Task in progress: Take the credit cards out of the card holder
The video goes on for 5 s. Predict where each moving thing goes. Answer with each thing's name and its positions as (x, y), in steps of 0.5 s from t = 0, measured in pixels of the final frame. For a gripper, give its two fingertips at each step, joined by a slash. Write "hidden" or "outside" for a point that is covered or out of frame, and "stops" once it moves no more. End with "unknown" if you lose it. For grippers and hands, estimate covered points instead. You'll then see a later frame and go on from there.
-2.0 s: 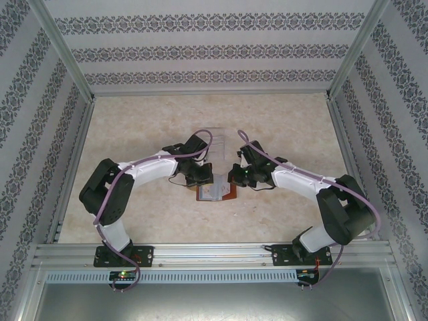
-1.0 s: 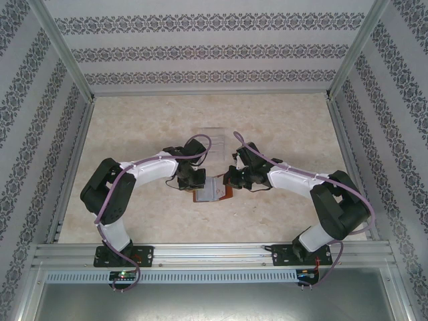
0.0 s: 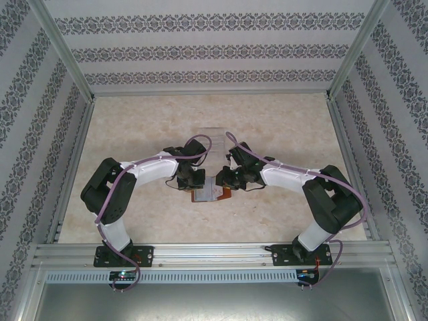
white floral credit card: (217, 188) (217, 188) (223, 181) (228, 160) (221, 146) (215, 140) (213, 140) stops
robot's left gripper: (199, 188)/(199, 188) (198, 188)/(199, 188) (194, 184)/(199, 184) (180, 172)/(186, 171) (172, 170)/(178, 167) (168, 169)/(174, 167) (166, 170)/(172, 167) (166, 172)/(172, 169) (166, 172)/(172, 169) (167, 172)/(173, 169) (175, 170)/(181, 168)
robot's right gripper: (217, 184)/(221, 185) (219, 186)/(220, 186) (226, 177)/(226, 177) (227, 154)/(227, 153) (220, 147)/(220, 146) (216, 142)/(216, 142) (214, 146)/(214, 146) (216, 151)/(216, 151) (214, 154)/(214, 152) (216, 152)/(216, 148) (215, 151)/(217, 146)

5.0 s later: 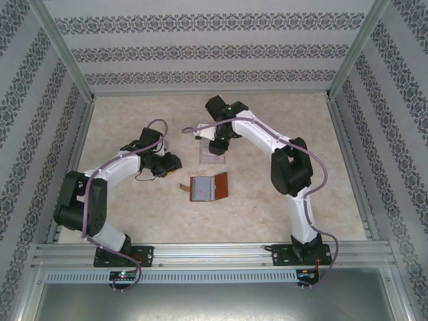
robot's left gripper: (175, 170)/(181, 168) (187, 176)/(191, 174) (190, 181)/(191, 180) (186, 189)/(186, 189) stops
robot's right gripper: (215, 151)/(217, 146) (216, 154)/(221, 151) (211, 172)/(217, 172) (198, 180)/(203, 181) (193, 185)/(198, 186) (199, 187)/(206, 187) (203, 187)/(213, 187) (208, 187)/(219, 187) (210, 185)/(211, 185) (215, 185)/(215, 185) (224, 186)/(232, 185)

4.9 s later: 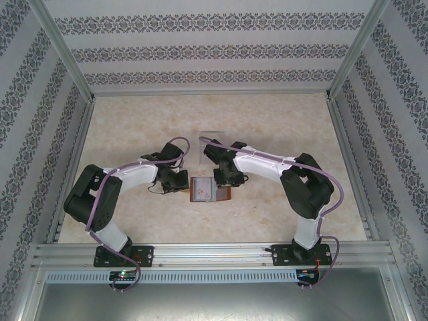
robot's left gripper: (186, 189)/(187, 188) (187, 185)/(188, 185) (198, 185)/(198, 185) (199, 191)/(199, 191) stops
robot's right gripper: (224, 186)/(230, 185) (227, 185)/(235, 184) (213, 182)/(217, 182) (206, 186)/(211, 187) (205, 187)/(210, 188) (208, 187)/(213, 187) (207, 187)/(211, 187) (210, 187)/(211, 188) (209, 187)/(211, 187) stops

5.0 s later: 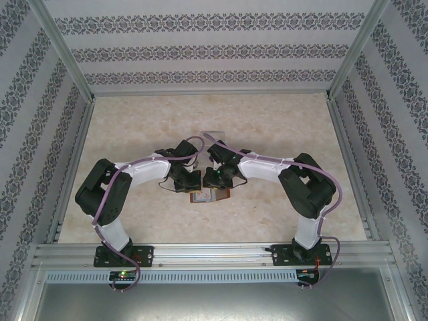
white floral credit card: (203, 189) (204, 189) (205, 189) (207, 189) (209, 188) (210, 188) (211, 188) (212, 187) (215, 187) (217, 186) (219, 186)
robot's right gripper: (206, 186)/(210, 187) (205, 187)/(210, 188) (204, 187)/(208, 188) (205, 186)/(212, 187) (209, 187)/(215, 188) (209, 188)/(213, 189) (211, 186)/(212, 187) (219, 186)/(219, 186) (224, 184)/(224, 184) (217, 183)/(218, 183) (217, 184)/(218, 184)

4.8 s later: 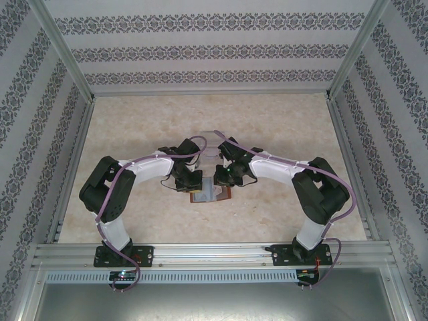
white floral credit card: (218, 186) (219, 186) (220, 183) (221, 170) (216, 158) (214, 152) stops
robot's left gripper: (199, 191)/(200, 191) (198, 191)/(199, 190) (194, 188)/(196, 188) (191, 183)/(193, 183) (183, 186)/(185, 186) (178, 184)/(180, 184) (178, 184)/(179, 183) (177, 184)/(179, 183) (179, 180)/(181, 179) (185, 174)/(187, 173) (190, 177)/(191, 176)
robot's right gripper: (216, 184)/(219, 184) (219, 183)/(220, 183) (220, 178)/(220, 178) (219, 169)/(219, 169) (218, 157)/(218, 157) (216, 149)/(216, 148) (215, 150)/(215, 150) (215, 154)/(216, 152) (217, 150)/(218, 147) (219, 153)/(220, 151) (219, 162)/(221, 162)

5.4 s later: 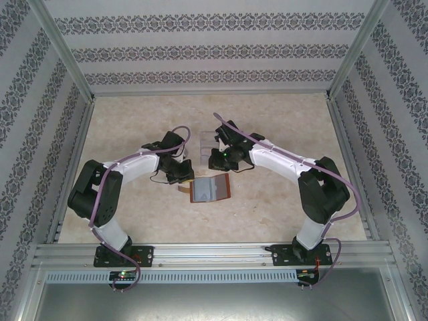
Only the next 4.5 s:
robot's left gripper: (192, 180)/(193, 180) (192, 188)/(192, 188) stops
robot's right gripper: (211, 167)/(213, 167) (208, 170)/(209, 171) (202, 181)/(203, 182) (197, 185)/(200, 185) (198, 186)/(205, 187) (200, 186)/(211, 187) (202, 186)/(215, 186) (207, 187)/(219, 187) (210, 184)/(213, 184) (212, 184)/(212, 184)

